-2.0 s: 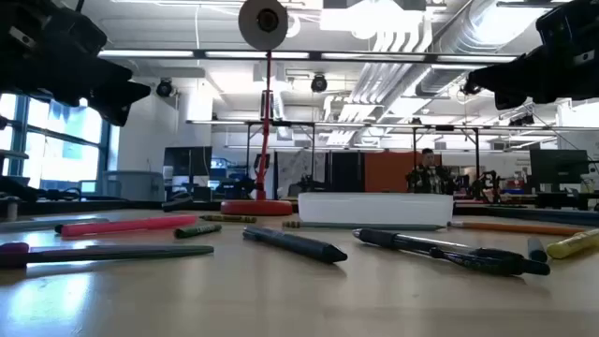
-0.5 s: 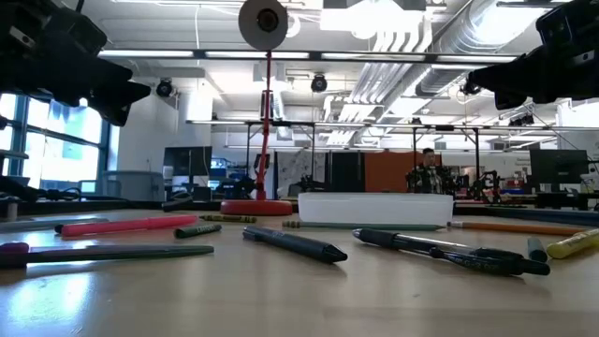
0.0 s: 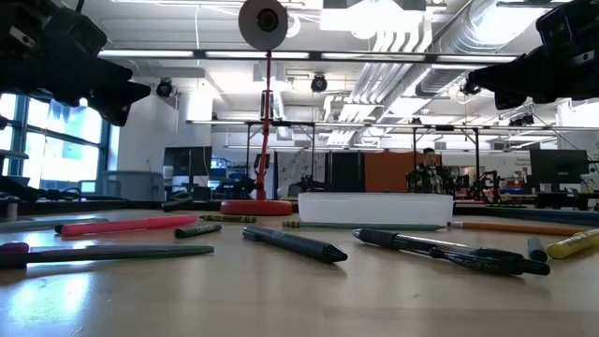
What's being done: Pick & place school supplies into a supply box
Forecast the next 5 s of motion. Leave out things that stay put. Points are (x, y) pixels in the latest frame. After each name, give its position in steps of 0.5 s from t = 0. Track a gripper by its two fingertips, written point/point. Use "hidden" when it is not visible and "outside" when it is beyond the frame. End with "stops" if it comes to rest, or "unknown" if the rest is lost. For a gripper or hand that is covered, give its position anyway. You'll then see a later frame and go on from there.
robot's left gripper: (148, 91)/(127, 73) (148, 91)/(127, 74) (148, 91)/(127, 74) (161, 71)/(146, 59) (168, 78)/(162, 74) (167, 96)/(162, 95) (164, 90)/(152, 81) (163, 90)/(151, 81) (167, 96)/(162, 89) stops
robot's right gripper: (471, 78)/(471, 78) (471, 78)/(471, 78) (471, 78)/(471, 78) (471, 78)/(471, 78) (477, 37)/(477, 37) (485, 1)/(485, 1) (467, 42)/(467, 42) (461, 66)/(461, 66) (459, 71)/(459, 71) (445, 103)/(445, 107) (485, 172)/(479, 178)

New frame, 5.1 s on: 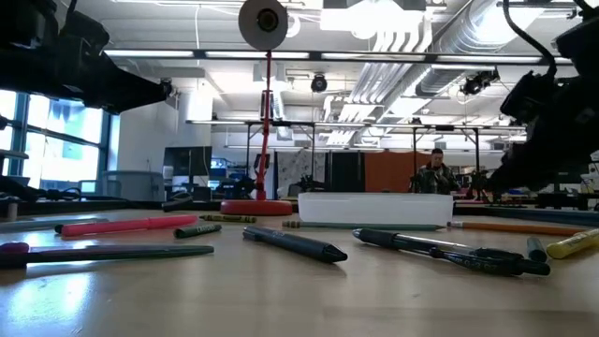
orange pencil: (518, 228) (518, 228) (517, 228) (516, 228) (506, 216) (474, 168) hidden hidden hidden hidden hidden
robot's right gripper: (494, 182)/(488, 188) (497, 220)/(496, 223) (483, 221)/(482, 223) (484, 245)/(484, 244) (476, 238)/(475, 238) (381, 138)/(381, 138) (334, 170)/(334, 170) (328, 202)/(328, 200) (310, 160)/(312, 156) (341, 184)/(344, 185) (361, 227)/(364, 225)

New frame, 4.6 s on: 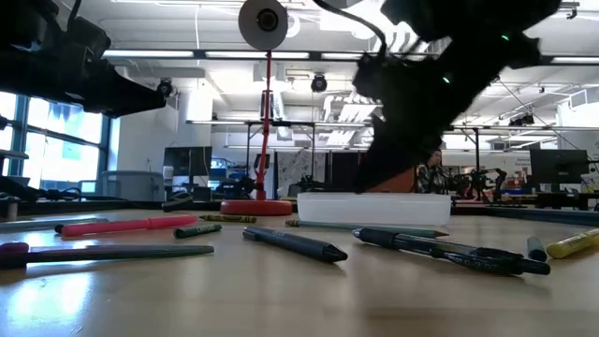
green pencil: (368, 227) (360, 227) (352, 227) (348, 171) hidden hidden hidden hidden hidden hidden hidden
grey pen: (42, 225) (42, 225) (42, 225) (42, 225) (42, 225) (42, 225) (42, 225) (42, 225) (45, 224) (51, 224) (57, 223)
robot's left gripper: (166, 103)/(163, 98) (166, 104)/(163, 97) (166, 105)/(165, 99) (166, 104)/(165, 91) (168, 80)/(171, 65) (152, 119)/(159, 111) (91, 168)/(103, 159) (37, 195)/(53, 192) (18, 235)/(31, 239) (57, 228)/(58, 228) (120, 192)/(121, 192)
robot's right gripper: (352, 191)/(356, 191) (359, 232)/(363, 230) (354, 245)/(354, 245) (325, 124)/(325, 124) (351, 186)/(351, 186) (372, 213)/(373, 213) (362, 208)/(363, 206) (353, 199)/(356, 195) (331, 180)/(334, 177) (330, 180)/(334, 177) (321, 139)/(324, 143)

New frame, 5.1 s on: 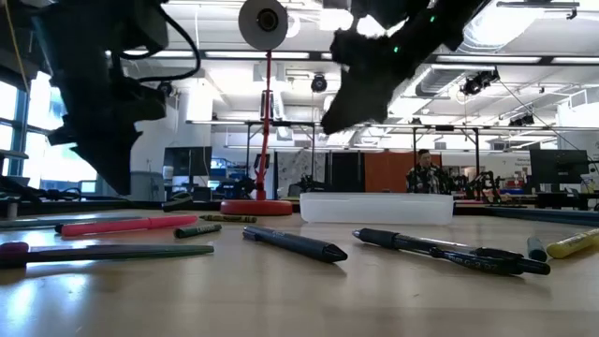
grey pen: (58, 223) (58, 223) (58, 223) (58, 223) (58, 223) (57, 223) (56, 223) (147, 167) (256, 121) (343, 163) hidden
robot's left gripper: (127, 192)/(127, 192) (102, 190)/(108, 189) (109, 180)/(115, 177) (103, 210)/(111, 207) (97, 223)/(105, 223) (120, 230)/(127, 231) (123, 229)/(125, 229) (177, 171)/(178, 171) (314, 131)/(315, 131) (398, 172)/(399, 172) (404, 188)/(409, 190)
robot's right gripper: (321, 123)/(324, 129) (323, 105)/(324, 109) (316, 99)/(317, 103) (313, 96)/(314, 98) (319, 103)/(319, 106) (331, 115)/(330, 117) (334, 116)/(332, 119) (379, 69)/(371, 79) (468, 98)/(453, 108) (534, 143)/(516, 152) (570, 167)/(549, 174)

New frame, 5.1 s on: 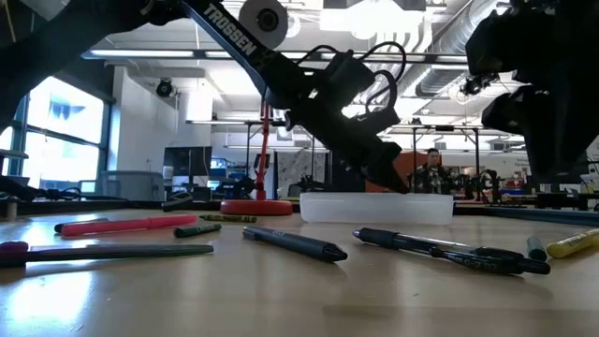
blue-grey crayon: (536, 249) (536, 249) (536, 249) (536, 249) (535, 249) (508, 233) (417, 166) hidden hidden (381, 220) (381, 221)
yellow highlighter: (580, 243) (580, 243) (580, 243) (580, 243) (578, 242) (568, 238) (556, 237) stops
robot's left gripper: (403, 188)/(408, 190) (346, 95)/(349, 94) (262, 22)/(263, 20) (196, 62)/(199, 61) (184, 99)/(187, 97) (187, 96)/(190, 95) (189, 94)/(192, 92) stops
robot's right gripper: (566, 164)/(545, 172) (499, 154)/(483, 157) (523, 164)/(497, 169) (545, 164)/(506, 162) (551, 248)/(504, 240) (531, 283)/(519, 280) (380, 140)/(379, 139) (364, 184)/(364, 184) (358, 181)/(358, 179) (422, 133)/(402, 128) (385, 214)/(365, 208)

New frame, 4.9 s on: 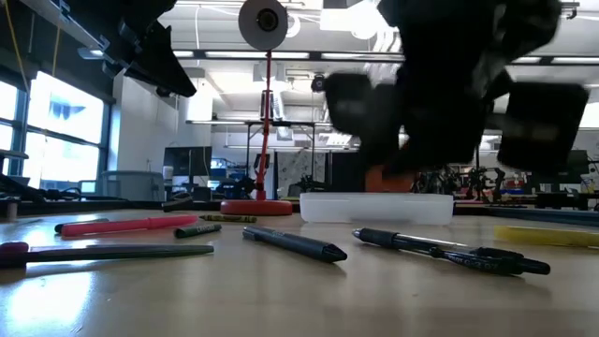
black retractable gel pen: (451, 253) (453, 250) (432, 251) (411, 252) (343, 157) (367, 179) hidden hidden hidden hidden hidden
robot's right gripper: (381, 177)/(362, 172) (388, 230)/(370, 224) (424, 250)/(405, 243) (408, 250)/(405, 249) (367, 148)/(367, 147) (376, 182)/(376, 182) (392, 199)/(391, 195) (425, 164)/(423, 161) (532, 124)/(521, 127) (574, 214)/(561, 213) (567, 226)/(557, 228)

